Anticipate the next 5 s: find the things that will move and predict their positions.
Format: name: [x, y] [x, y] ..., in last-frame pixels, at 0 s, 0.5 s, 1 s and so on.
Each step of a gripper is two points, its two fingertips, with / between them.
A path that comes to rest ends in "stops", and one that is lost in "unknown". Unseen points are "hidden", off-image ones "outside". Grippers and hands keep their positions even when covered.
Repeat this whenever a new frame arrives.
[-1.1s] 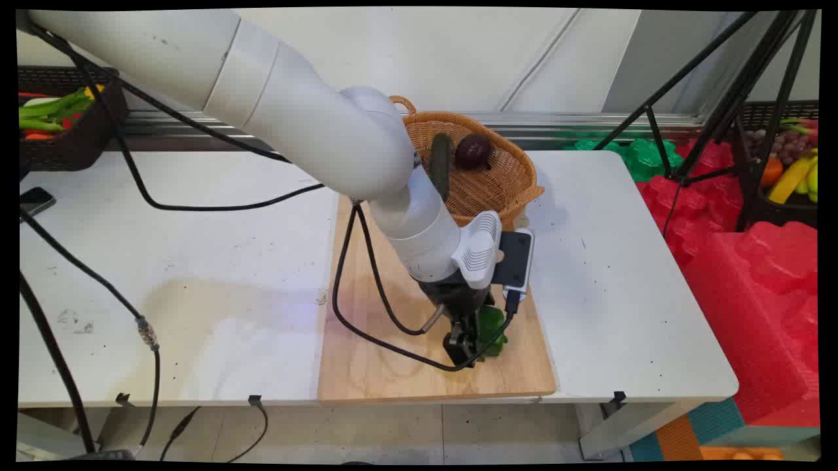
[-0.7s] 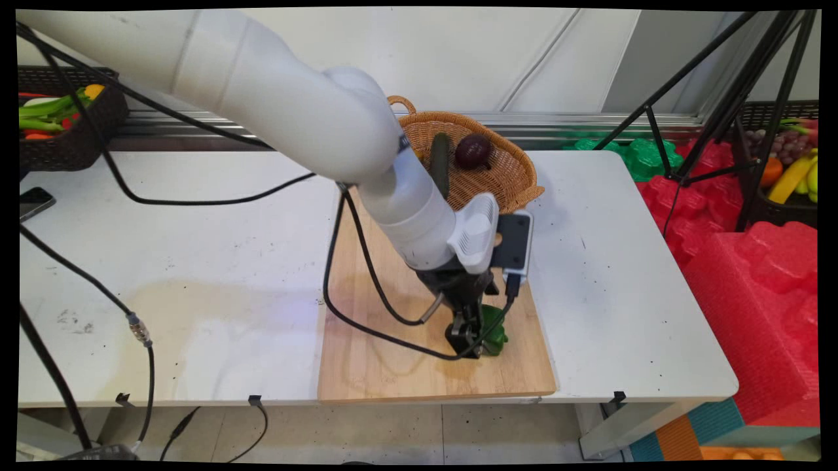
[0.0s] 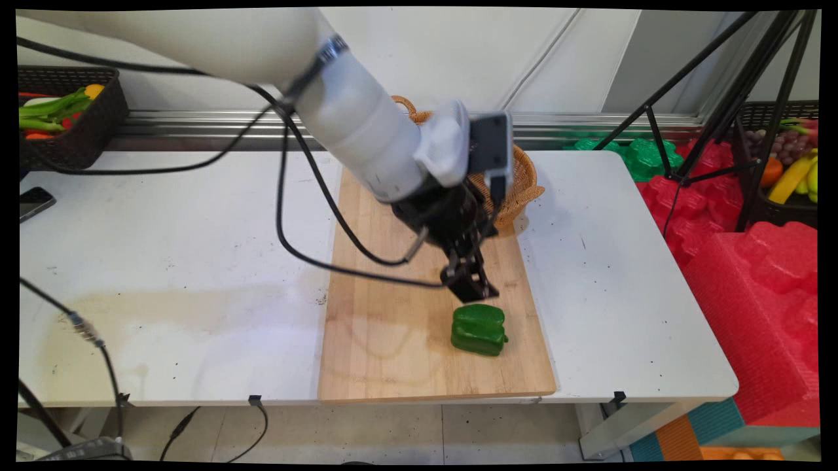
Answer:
yellow bell pepper: hidden [407, 165] [407, 165] [407, 165] [407, 165] [407, 165] [406, 165] [405, 165] [405, 165] [407, 161] [415, 141]
robot gripper: [494, 296]/[495, 235] [472, 210]/[465, 161] [446, 145]/[429, 119] [436, 144]/[412, 122] [427, 148]/[397, 132] [425, 157]/[394, 145] [424, 169]/[393, 157] [423, 175]/[392, 162] [423, 173]/[395, 164] [425, 167]/[399, 158] [433, 147]/[407, 136]

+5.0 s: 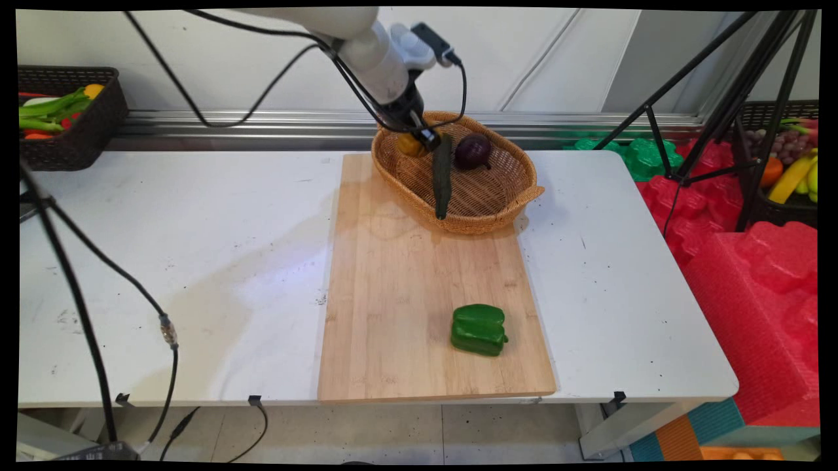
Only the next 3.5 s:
yellow bell pepper: [415, 141] [423, 126] [421, 137] [401, 174] [383, 214] [385, 237] [393, 248] [398, 254]
robot gripper: [433, 147]/[407, 136] [436, 136]/[416, 120] [427, 155]/[417, 130] [404, 195]/[400, 167] [385, 234]/[384, 206] [384, 255]/[386, 228] [390, 266]/[393, 239] [394, 271]/[397, 245]

